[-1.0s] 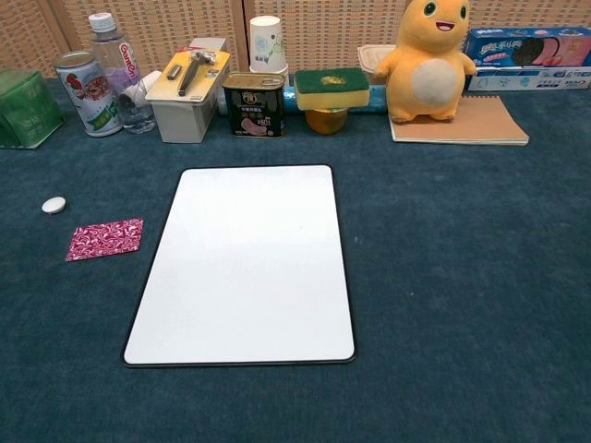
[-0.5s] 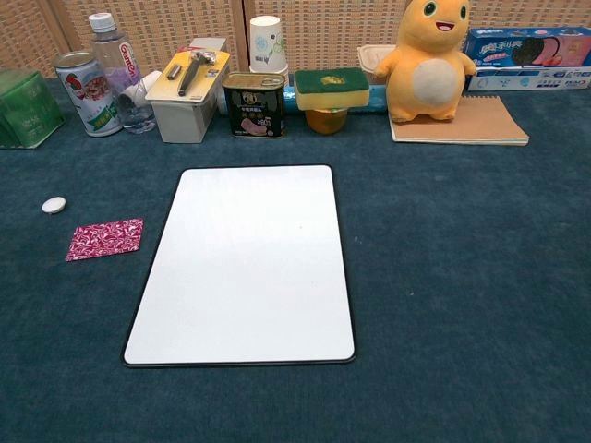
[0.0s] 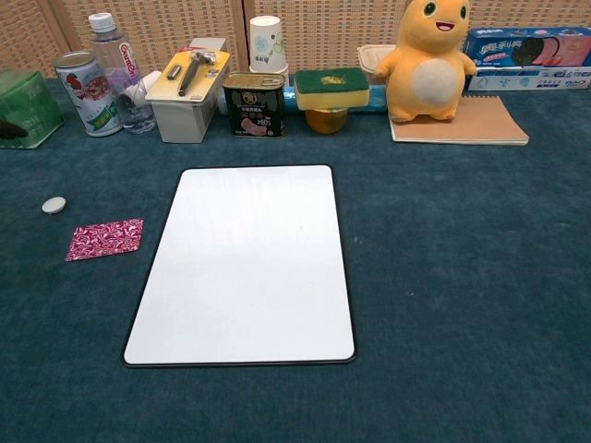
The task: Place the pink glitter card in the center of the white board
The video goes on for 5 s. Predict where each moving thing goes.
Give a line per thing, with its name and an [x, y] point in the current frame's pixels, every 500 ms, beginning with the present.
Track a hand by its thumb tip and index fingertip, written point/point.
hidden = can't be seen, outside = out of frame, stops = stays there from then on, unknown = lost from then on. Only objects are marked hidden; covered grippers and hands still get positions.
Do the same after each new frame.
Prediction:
pink patterned glitter card: [105, 239] [105, 239] [105, 239] [105, 239] [105, 239] [105, 239] [104, 238] [121, 216] [199, 208] [242, 219] [249, 228]
silver and black robot hand: [0, 212]/[26, 134] [70, 239]/[94, 179] [81, 250]/[101, 194] [88, 260]/[108, 205] [91, 264]/[108, 217] [92, 261]/[103, 223] [87, 259]/[101, 221] [102, 237]/[116, 199] [181, 227]/[194, 191] [220, 232]/[239, 167] [149, 211]/[178, 123]

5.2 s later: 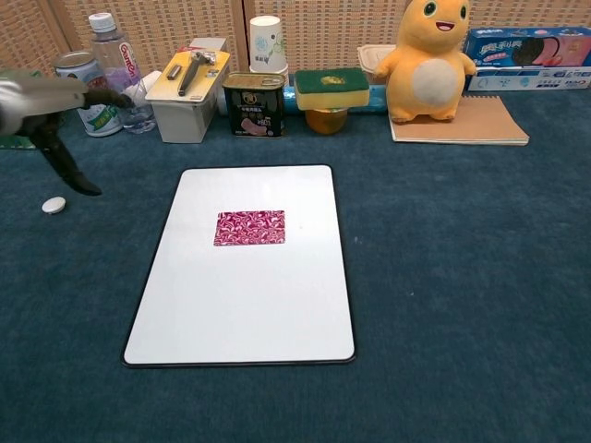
small round white magnet: [54, 205] [54, 205] [54, 205] [54, 205] [53, 203] [68, 198] [138, 199] [219, 209] [237, 215] [233, 224] [233, 224]
silver and black robot hand: [99, 193]/[132, 104] [24, 206]/[54, 140] [27, 210]/[49, 170] [49, 214]/[61, 188] [56, 217]/[63, 196] [73, 211]/[79, 193] [142, 213]/[149, 195] [223, 225]/[230, 206] [242, 228]/[253, 191] [242, 227]/[266, 148] [115, 174]/[152, 69]

